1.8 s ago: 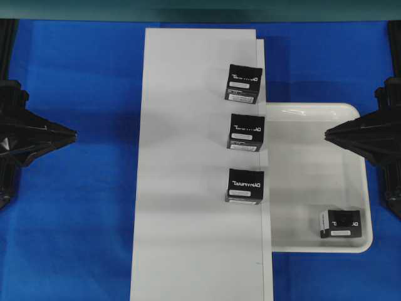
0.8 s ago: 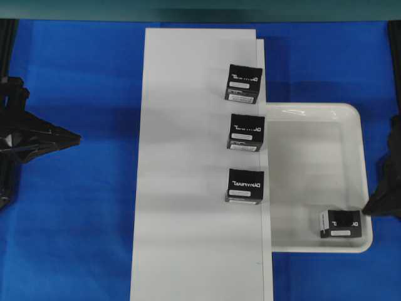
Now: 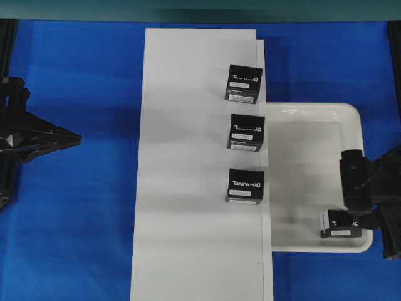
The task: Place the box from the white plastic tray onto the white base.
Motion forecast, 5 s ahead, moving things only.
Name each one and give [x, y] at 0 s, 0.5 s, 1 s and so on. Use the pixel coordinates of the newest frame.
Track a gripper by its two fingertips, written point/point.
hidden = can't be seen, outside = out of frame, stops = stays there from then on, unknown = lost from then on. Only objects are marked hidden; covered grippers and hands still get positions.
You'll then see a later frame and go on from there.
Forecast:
black Dynamixel box: [341, 224] [341, 224] [341, 224] [341, 224] [342, 223] [344, 225] [326, 232] [293, 240] [258, 245] [247, 244] [247, 243]
robot's left gripper: [61, 128]/[61, 128] [61, 127]/[61, 127] [61, 123]/[61, 123] [62, 122]/[62, 122] [67, 124]/[67, 124] [67, 124]/[67, 124] [66, 122]/[66, 122] [64, 126]/[64, 126] [63, 127]/[63, 127] [49, 125]/[49, 125] [45, 126]/[45, 126]
robot's right gripper: [361, 236]/[359, 225] [359, 255]/[351, 209] [345, 247]/[343, 202] [342, 248]/[340, 205] [344, 241]/[343, 214] [347, 245]/[347, 216] [343, 261]/[339, 227] [290, 262]/[292, 227] [250, 270]/[254, 238] [241, 271]/[245, 239] [244, 265]/[248, 233]

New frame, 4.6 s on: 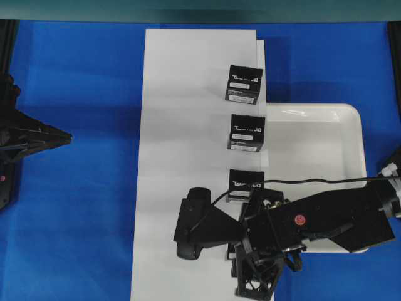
robot's left gripper: [46, 126]/[46, 126] [44, 124]/[44, 125] [30, 117]/[30, 117] [27, 116]/[27, 116] [27, 116]/[27, 116] [25, 114]/[25, 114] [31, 116]/[31, 116] [31, 116]/[31, 116] [31, 116]/[31, 117] [35, 118]/[35, 118] [36, 118]/[36, 118]
robot's right gripper: [242, 269]/[246, 237] [245, 264]/[248, 233] [246, 267]/[250, 236] [247, 269]/[250, 238] [247, 267]/[250, 237] [243, 264]/[245, 214] [239, 269]/[240, 218] [236, 273]/[238, 222] [226, 274]/[228, 216] [229, 245]/[234, 182] [247, 208]/[251, 141]

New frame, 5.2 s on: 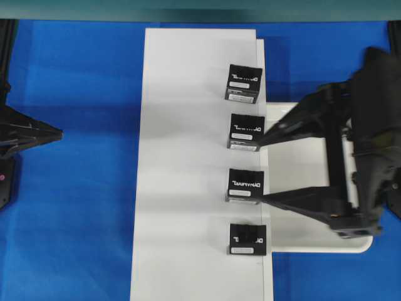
robot's left gripper: [35, 121]/[35, 121] [28, 120]/[27, 120] [33, 129]/[33, 129] [32, 133]/[32, 133] [35, 132]/[35, 132] [6, 110]/[6, 110] [36, 108]/[36, 108] [49, 112]/[49, 112] [63, 118]/[63, 118] [61, 120]/[61, 120] [63, 122]/[63, 123]
robot's right gripper: [265, 206]/[263, 137] [323, 195]/[314, 129] [364, 184]/[352, 121] outside/[391, 113] outside outside outside outside outside stops

